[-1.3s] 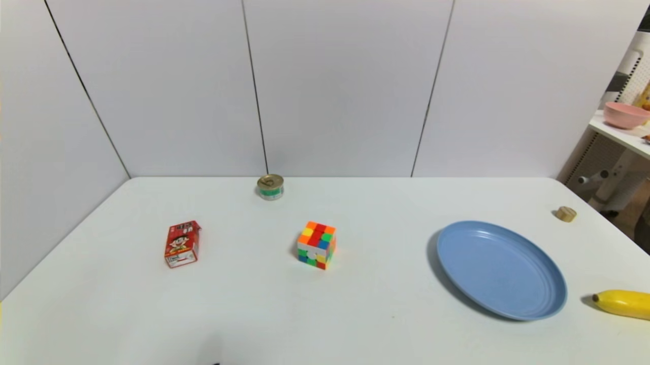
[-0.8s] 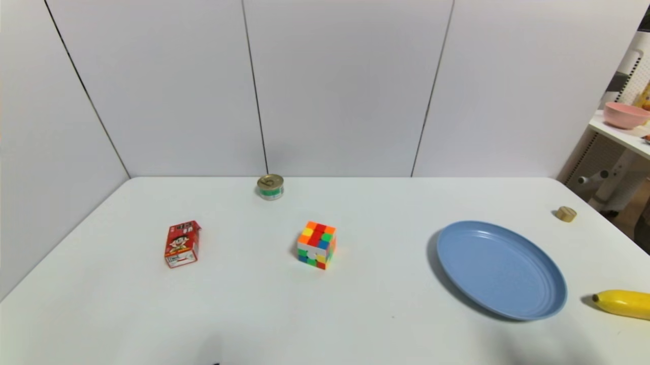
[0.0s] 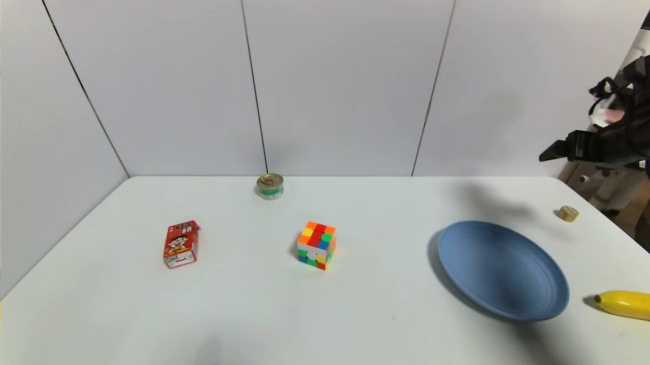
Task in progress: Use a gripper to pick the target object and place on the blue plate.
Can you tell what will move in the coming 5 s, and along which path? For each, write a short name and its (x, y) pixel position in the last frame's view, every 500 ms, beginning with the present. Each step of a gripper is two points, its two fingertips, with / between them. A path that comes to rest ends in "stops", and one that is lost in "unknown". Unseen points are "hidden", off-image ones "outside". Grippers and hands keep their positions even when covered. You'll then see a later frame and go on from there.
small wooden cylinder block: (567, 214) (567, 214) (567, 214) (567, 214) (567, 214) (569, 212) (574, 204) (557, 221) (528, 254) (508, 265) (506, 264)
robot's right gripper: (555, 155)/(613, 162) (549, 191)/(601, 200) (553, 203)/(605, 214) (551, 202)/(603, 213) (557, 207)/(599, 215) (572, 211)/(585, 214) (581, 196)/(595, 198) (564, 215)/(580, 216) (528, 251)/(543, 250) (502, 250)/(534, 246) (523, 263)/(572, 255)

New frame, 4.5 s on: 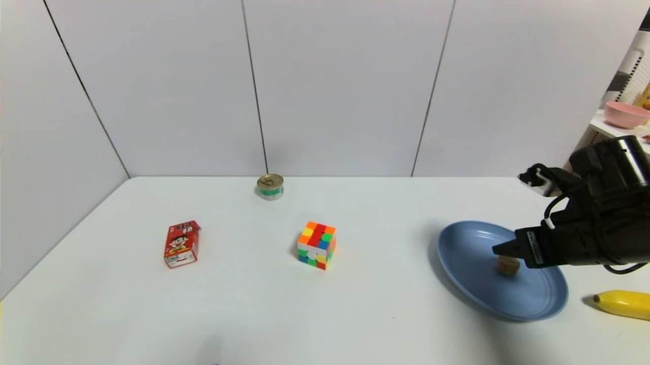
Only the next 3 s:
robot's right gripper: (503, 250)/(534, 246) (518, 261)/(566, 253) (603, 333)/(648, 310) (625, 360)/outside outside stops

